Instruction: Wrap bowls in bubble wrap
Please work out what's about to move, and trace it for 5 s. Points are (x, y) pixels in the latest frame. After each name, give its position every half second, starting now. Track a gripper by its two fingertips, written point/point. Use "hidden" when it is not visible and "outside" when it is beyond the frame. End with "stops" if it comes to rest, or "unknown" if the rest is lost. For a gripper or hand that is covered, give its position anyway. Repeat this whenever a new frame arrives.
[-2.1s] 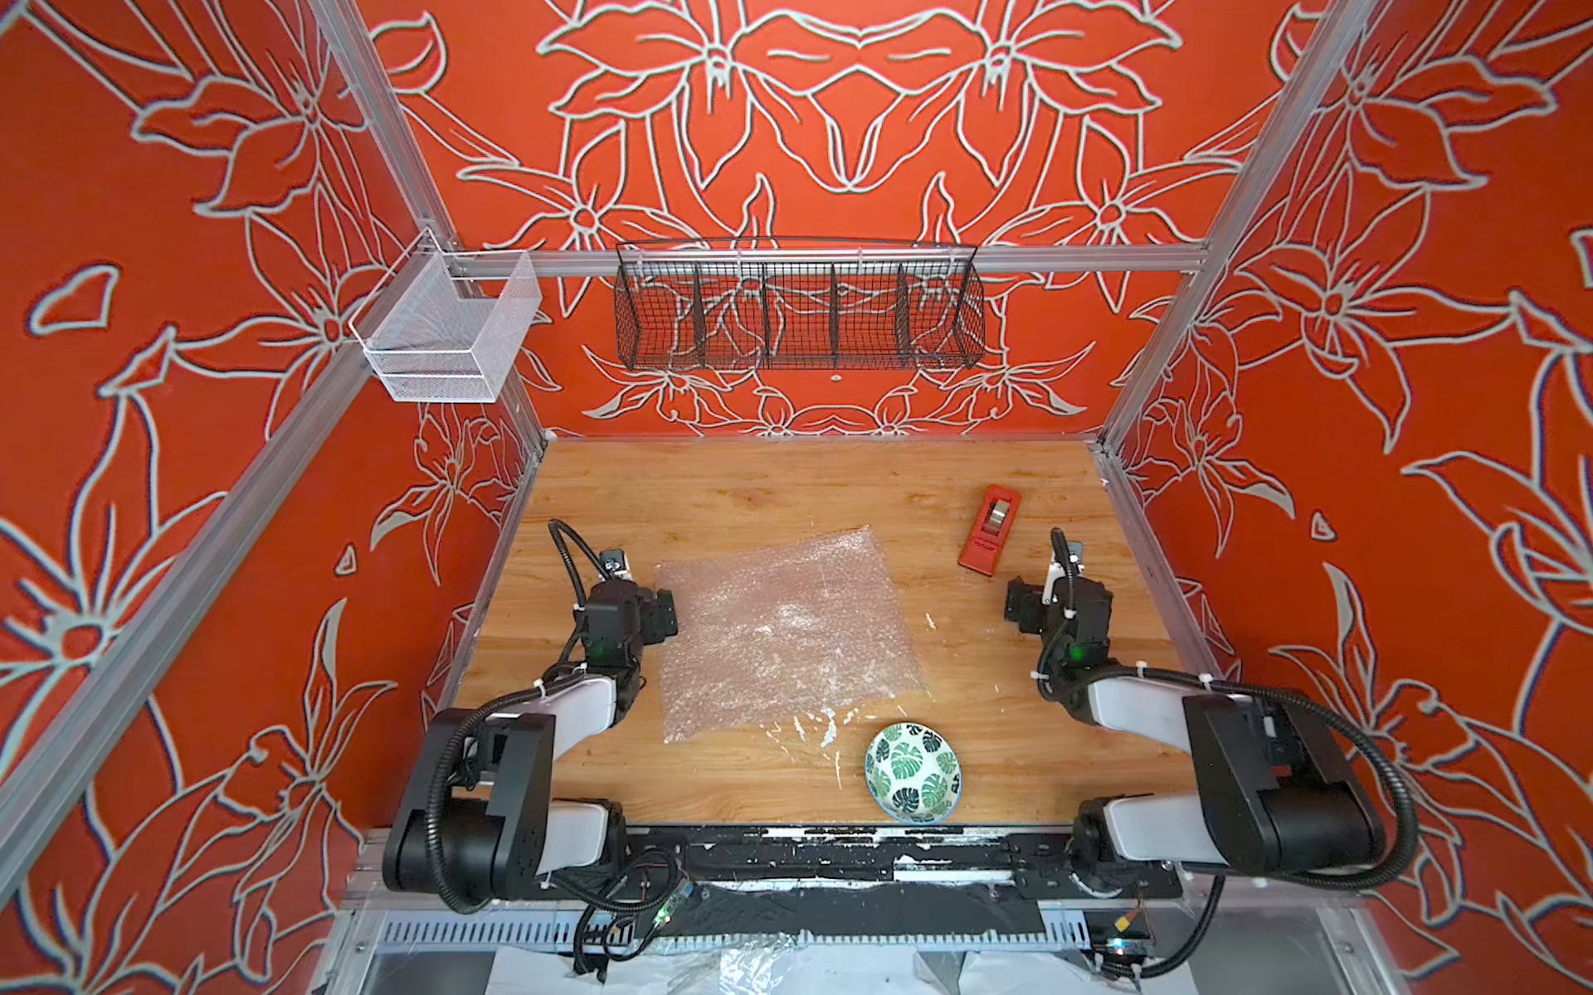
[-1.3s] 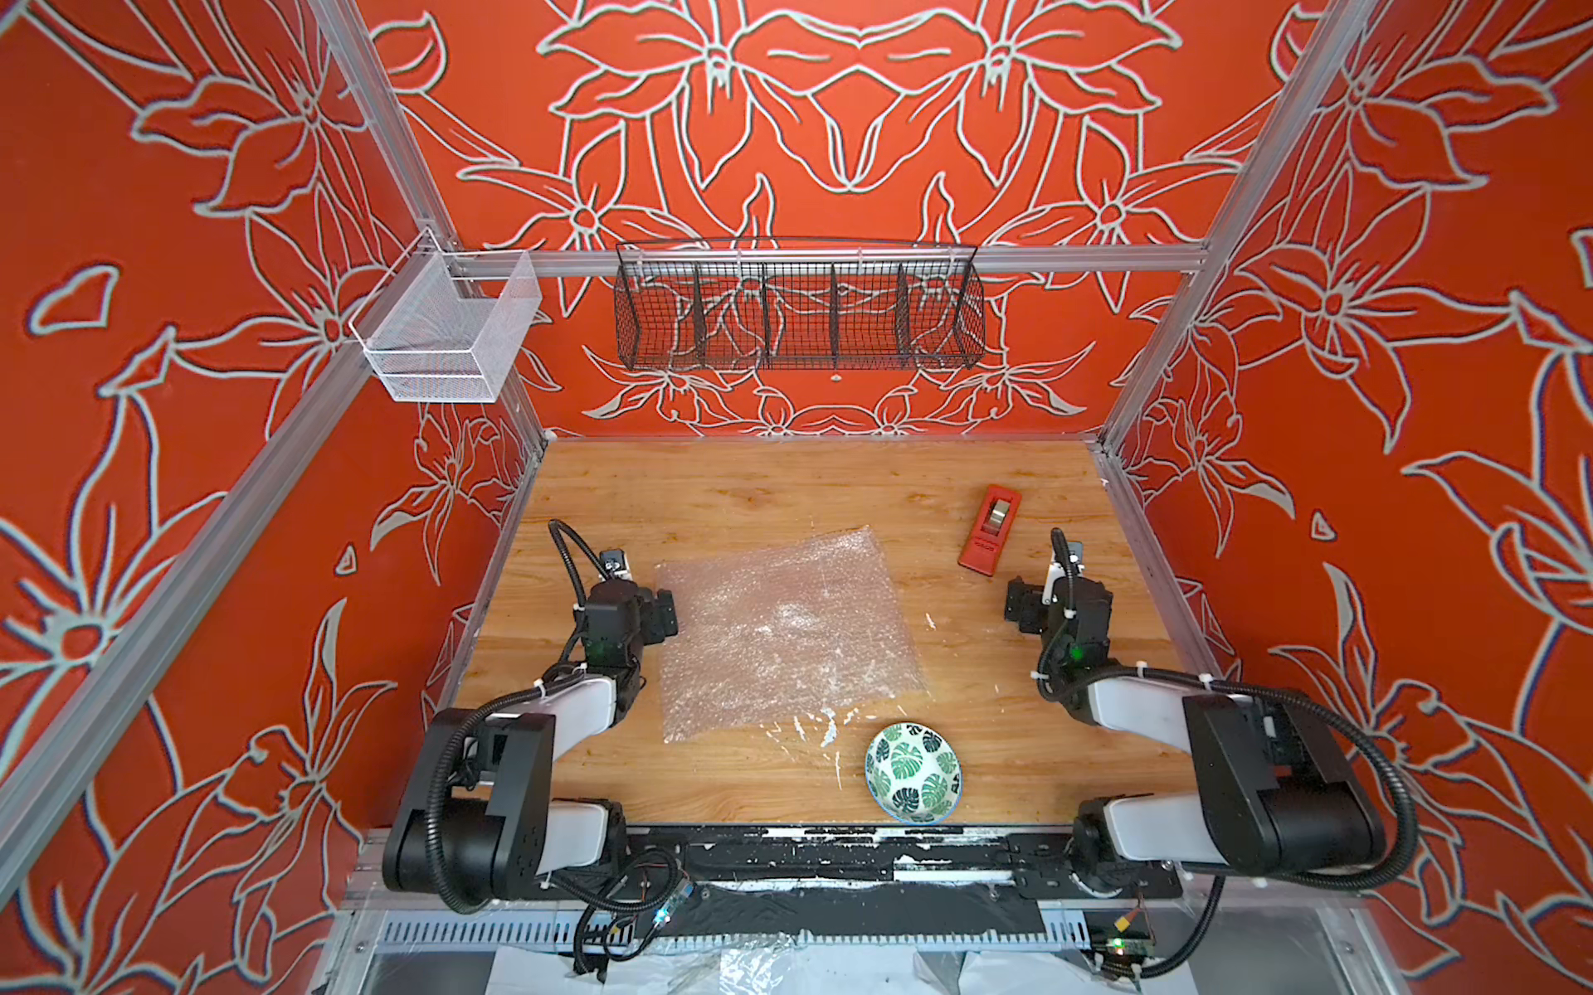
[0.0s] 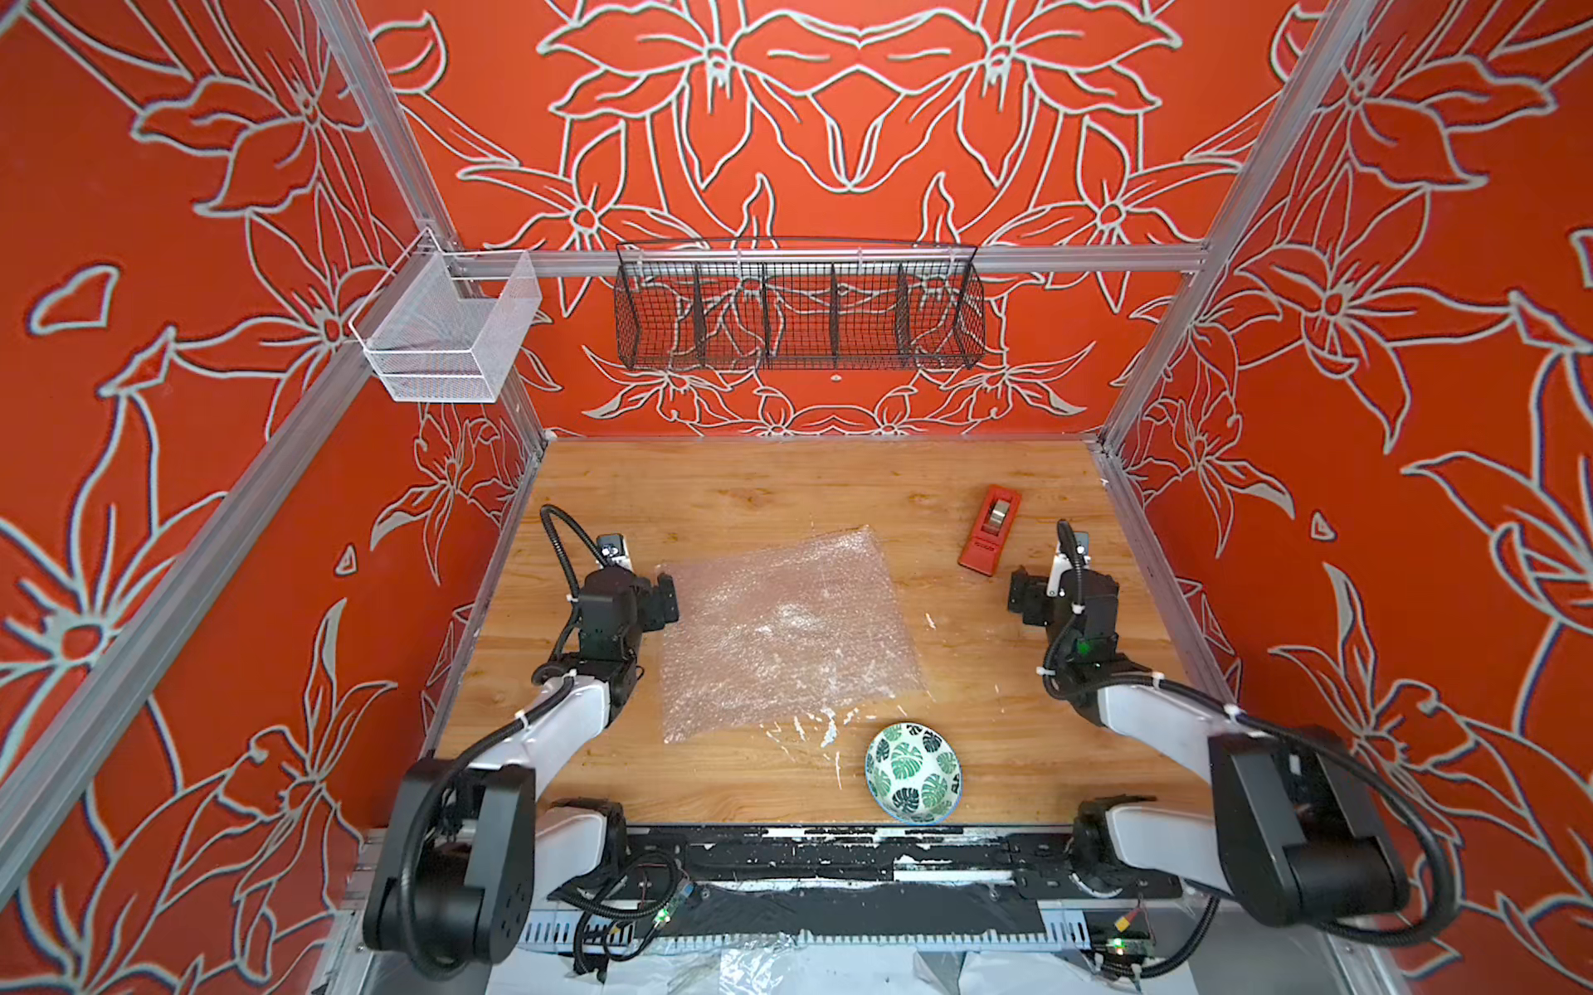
green leaf-patterned bowl: (913, 771) (913, 771) (913, 771) (913, 771) (913, 770) (907, 758) (858, 695) (790, 628) (777, 614) stops
left gripper: (674, 617)/(670, 580) (677, 612)/(662, 571) (689, 632)/(667, 592) (695, 642)/(673, 605) (700, 645)/(678, 607) (702, 647)/(680, 609) (702, 646)/(682, 609) (702, 645)/(682, 607) (704, 644)/(684, 607) (708, 642)/(688, 604) (723, 639)/(703, 602)
right gripper: (1011, 609)/(1016, 575) (991, 614)/(997, 569) (941, 711)/(943, 667) (933, 764)/(931, 726) (932, 769)/(929, 741) (932, 761)/(929, 743) (891, 701)/(888, 682) (816, 627)/(812, 609) (800, 612)/(794, 593) (804, 619)/(802, 589) (875, 654)/(878, 612)

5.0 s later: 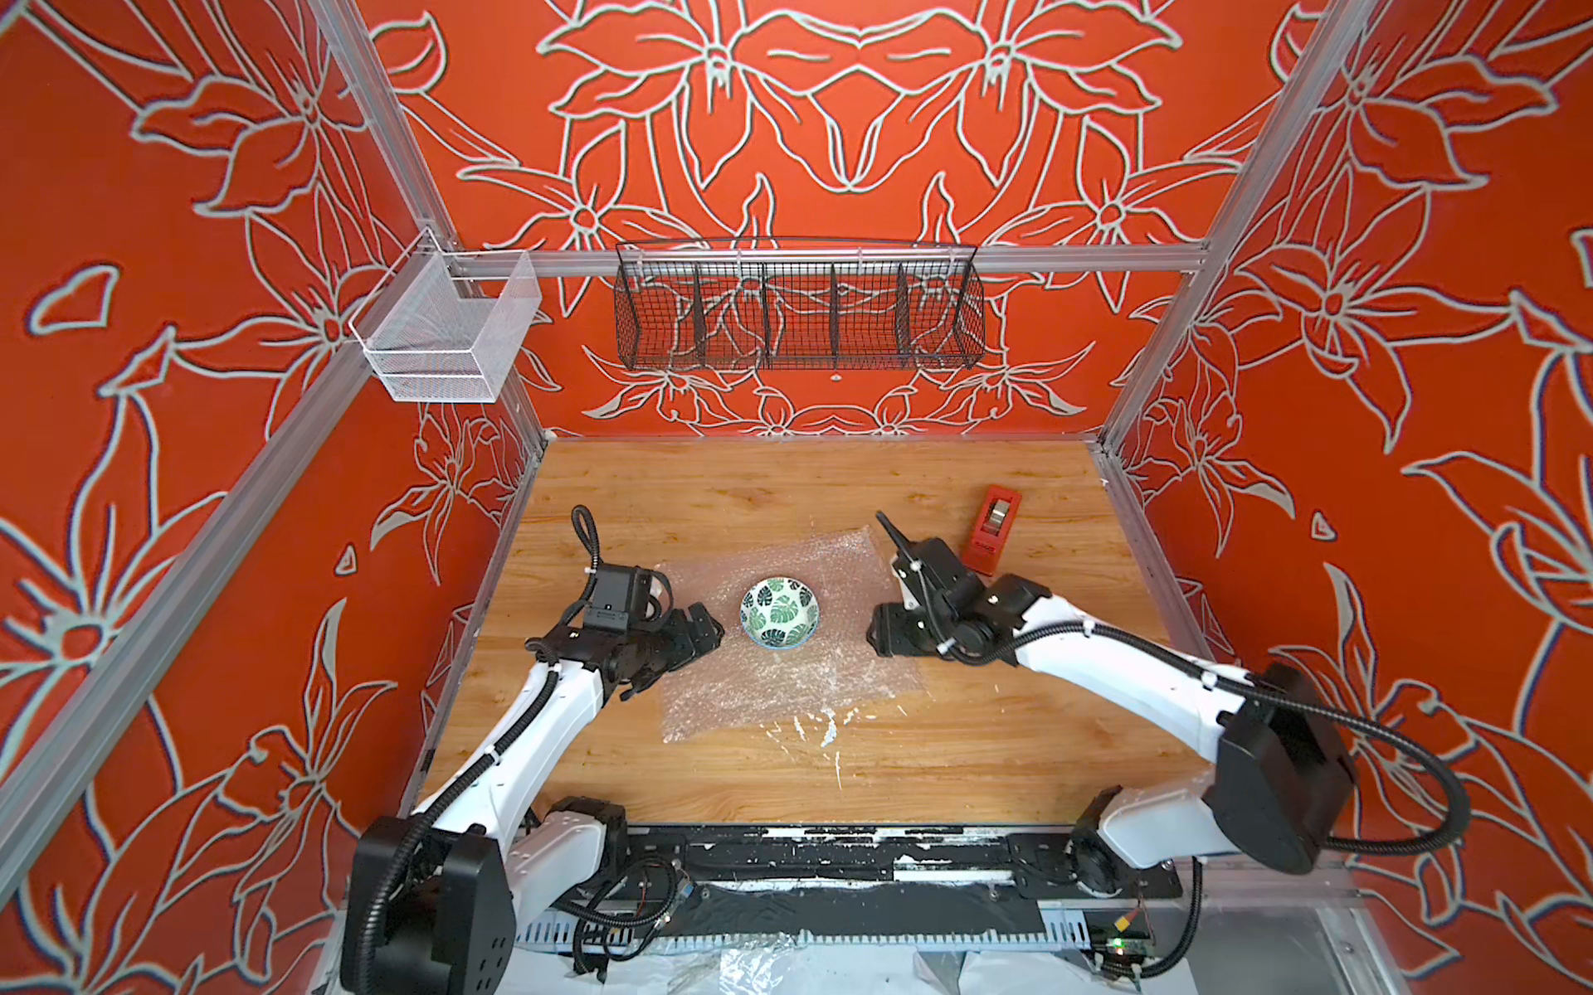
bubble wrap sheet: (787, 634) (787, 634) (787, 634) (777, 634) (754, 634) (742, 629) stops
left gripper: (722, 639)/(702, 602) (734, 637)/(719, 599) (742, 637)/(727, 599) (745, 634)/(733, 596) (749, 627)/(737, 587) (754, 634)/(742, 597) (754, 642)/(744, 604) (715, 606)/(700, 569) (694, 580)/(679, 550) (694, 569)/(682, 543) (690, 579)/(684, 568)
right gripper: (874, 652)/(876, 609) (901, 687)/(908, 644) (886, 682)/(894, 647) (861, 660)/(866, 650) (801, 617)/(804, 607) (767, 609)/(769, 599) (754, 609)/(757, 599) stops

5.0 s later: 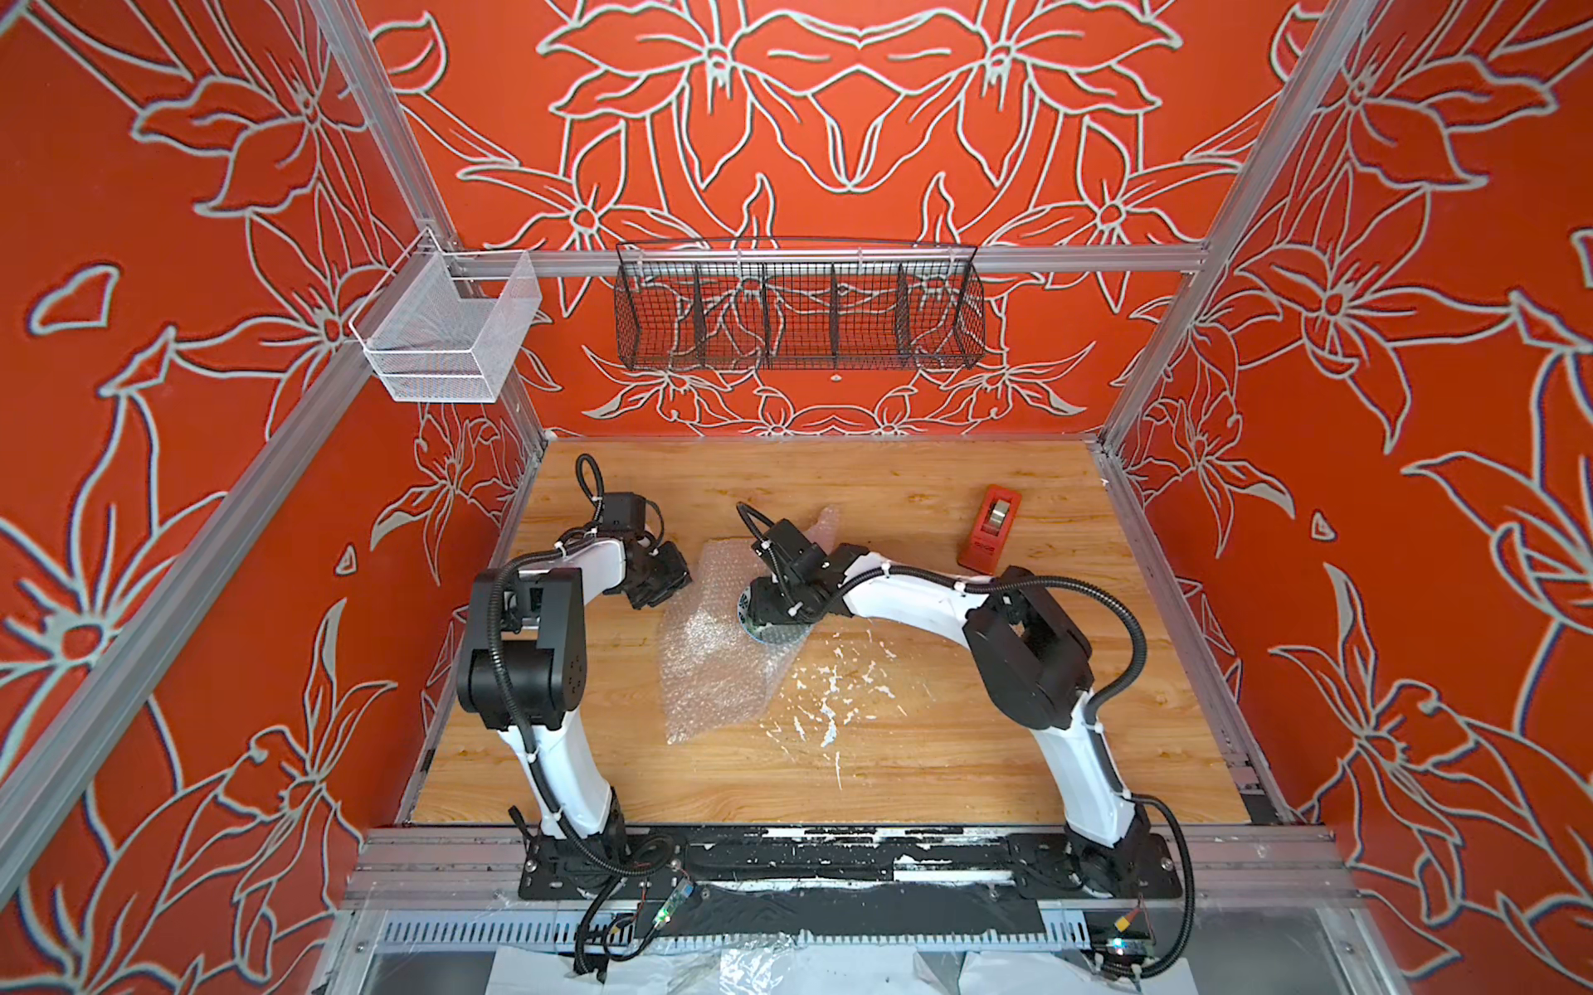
bubble wrap sheet: (742, 627) (749, 633) (756, 639) (761, 642) (764, 642) (767, 639) (772, 629) stops
left gripper: (689, 580)/(685, 570) (706, 593)/(701, 583) (723, 607)/(718, 597) (734, 614)/(730, 604) (742, 617)/(739, 607) (754, 607)/(749, 597) (784, 607)/(779, 597) (799, 619)/(794, 609) stops
right gripper: (749, 614)/(752, 602) (751, 616)/(754, 600) (753, 619)/(756, 598) (764, 617)/(766, 592) (779, 612)/(782, 585) (836, 604)/(839, 575) (834, 612)/(839, 582) (850, 599)/(857, 572) (835, 574)/(846, 547) (818, 546)/(831, 522) (804, 529)/(818, 510)

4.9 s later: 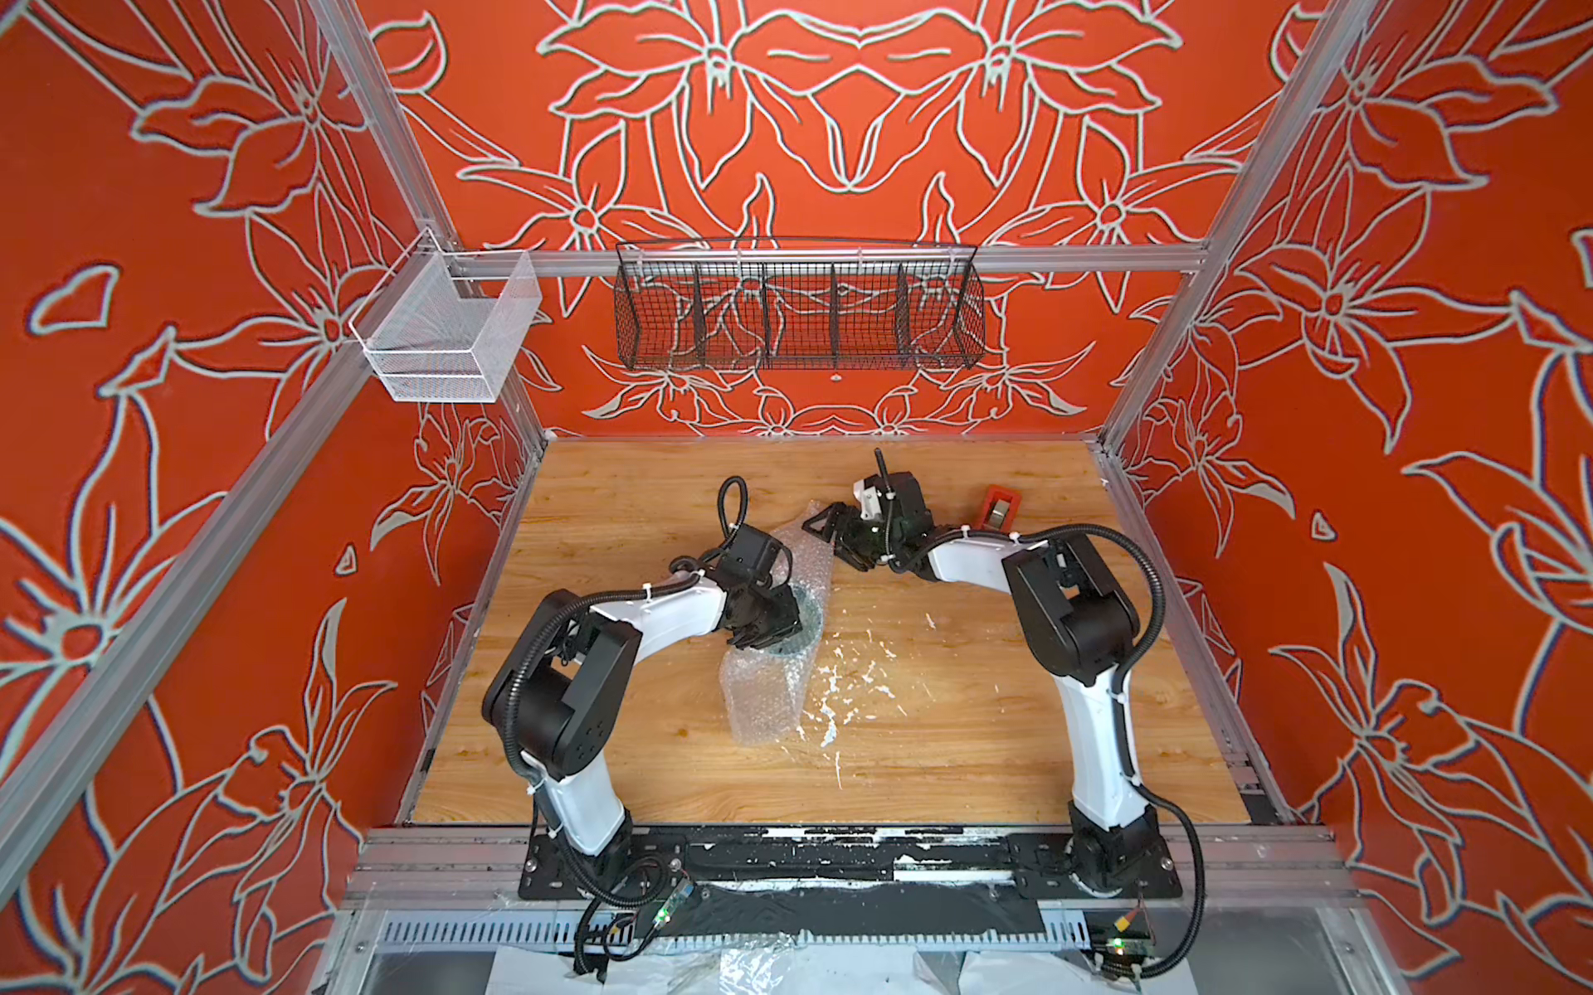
bubble wrap sheet: (777, 627) (779, 627) (779, 624) (777, 634) (770, 649) (765, 664) (760, 674) stops
left gripper: (799, 629)/(796, 619) (801, 629)/(799, 619) (801, 629)/(799, 619) (801, 629)/(799, 619) (797, 633)/(795, 624) (793, 640)/(790, 630) (782, 635)/(779, 623) (766, 624)/(764, 612) (759, 616)/(756, 603) (765, 621)/(761, 609) (762, 636)/(760, 626)
right gripper: (806, 530)/(821, 510) (796, 525)/(806, 512) (799, 530)/(804, 522) (796, 560)/(799, 552) (792, 597)/(795, 590) (788, 620)/(788, 611) (781, 631)/(781, 622) stops

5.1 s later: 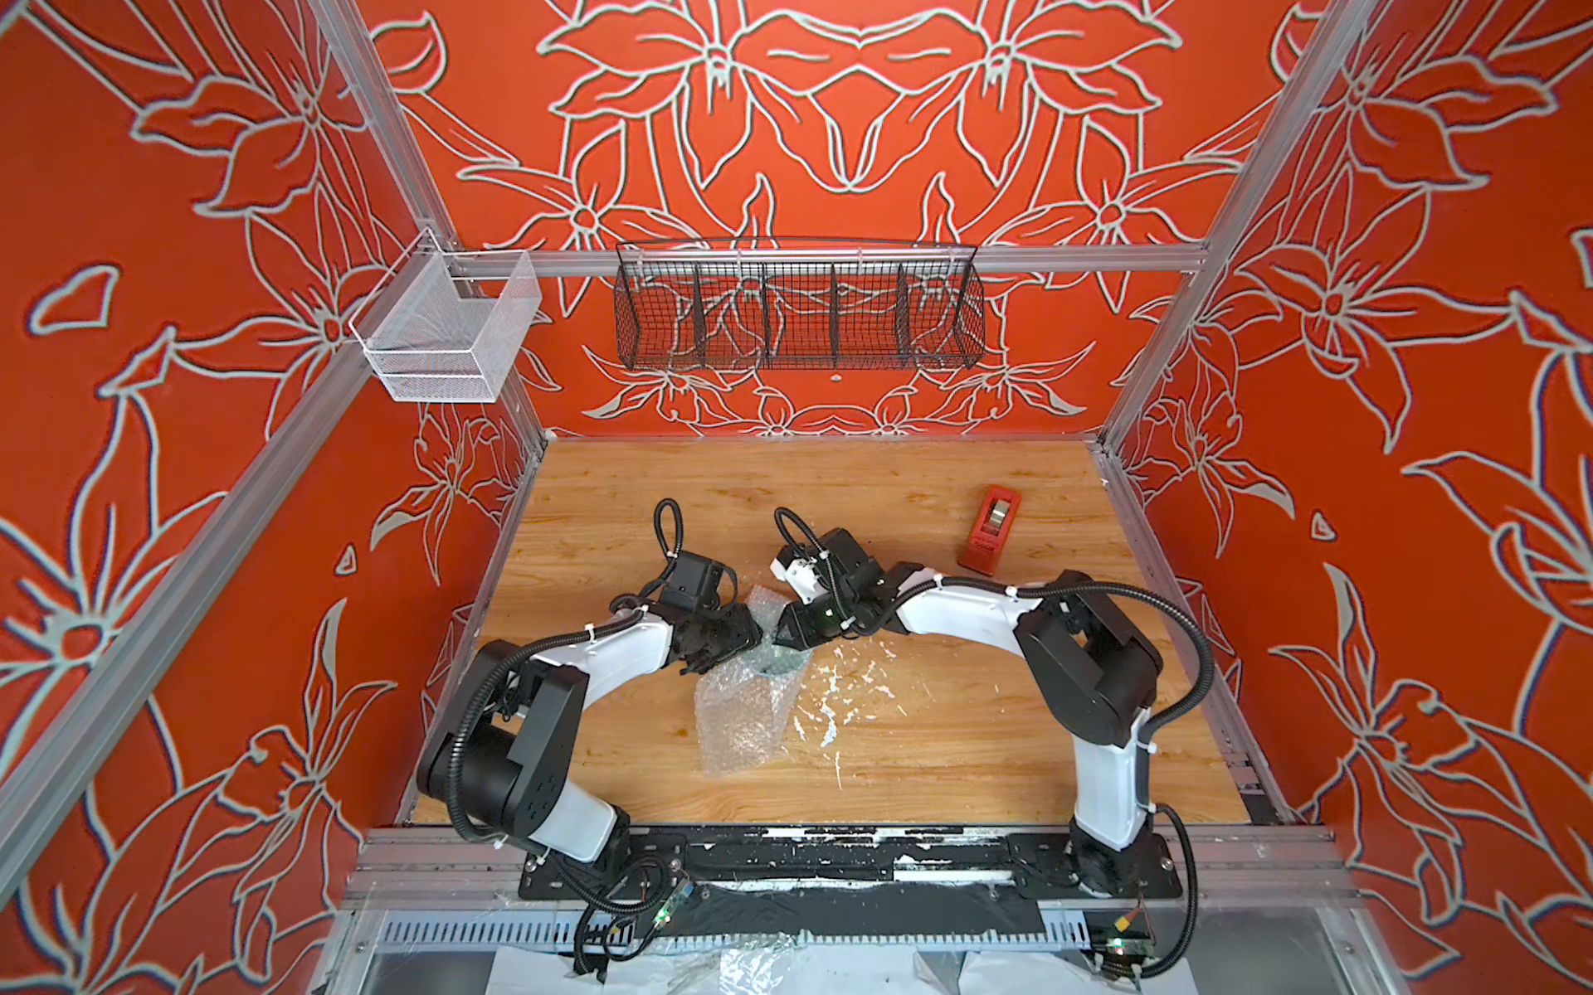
left gripper: (762, 639)/(759, 629) (762, 634)/(759, 624) (759, 639)/(757, 629) (753, 643)/(750, 633) (746, 650)/(743, 640) (741, 652)/(736, 642) (739, 655)/(734, 645) (735, 659)/(731, 649) (732, 663)/(728, 653) (730, 666)/(726, 656) (720, 675)/(720, 663)
right gripper: (774, 642)/(777, 632) (777, 637)/(777, 624) (767, 619)/(764, 607) (761, 627)/(759, 615) (760, 648)/(759, 635) (766, 652)/(763, 638) (790, 737)/(783, 725) (763, 808)/(755, 797) (752, 808)/(744, 797) (756, 786)/(748, 779) (750, 696)/(742, 689)

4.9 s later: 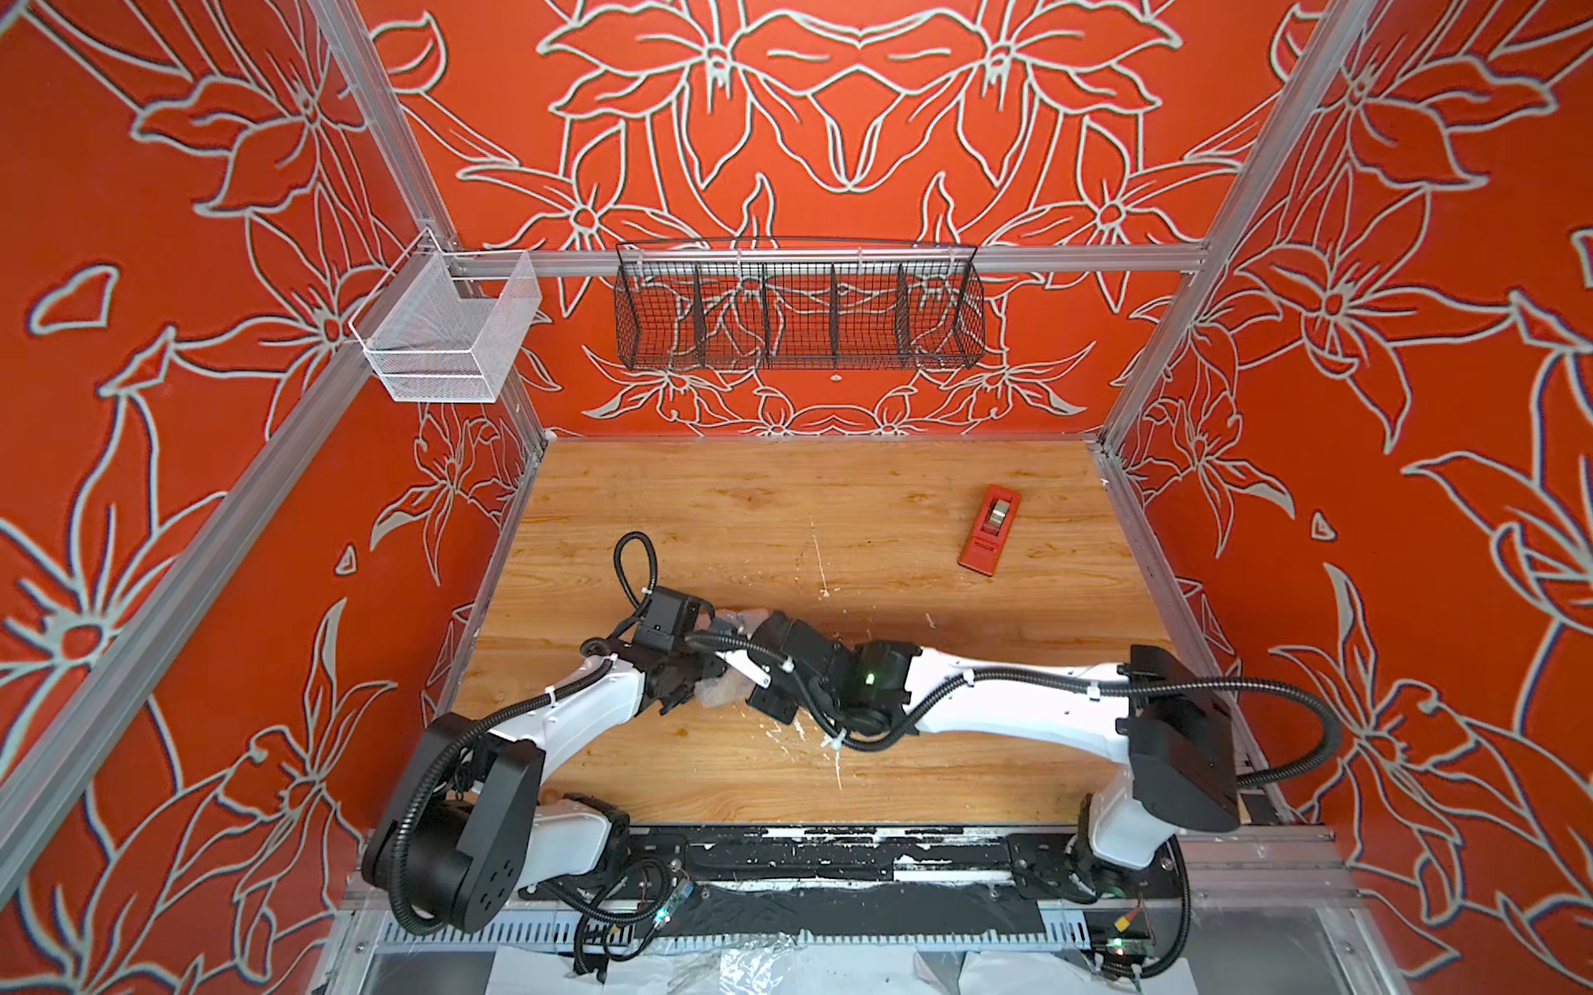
green leaf-patterned bowl: (739, 649) (737, 647) (730, 647) (720, 646) (706, 643) (702, 642) (702, 642) (702, 642) (709, 634) (719, 627) (722, 625)
bubble wrap sheet: (734, 657) (737, 647) (730, 647) (720, 646) (706, 643) (702, 642) (702, 642) (702, 642) (709, 634) (719, 627) (722, 625)
left gripper: (722, 674)/(722, 662) (714, 679)/(712, 667) (716, 676)/(710, 662) (710, 675)/(700, 656) (701, 686)/(690, 662) (705, 694)/(694, 672) (707, 682)/(694, 662) (707, 677)/(694, 657) (707, 669)/(697, 649) (707, 657)/(699, 640) (709, 650)/(702, 635)
right gripper: (752, 706)/(744, 699) (742, 657)/(734, 647) (731, 661)/(723, 651) (718, 662)/(711, 652) (707, 657)/(700, 647) (704, 654)/(697, 644) (704, 654)/(697, 644) (704, 654)/(697, 644) (714, 654)/(704, 639) (740, 640)/(728, 618) (744, 625)/(732, 608)

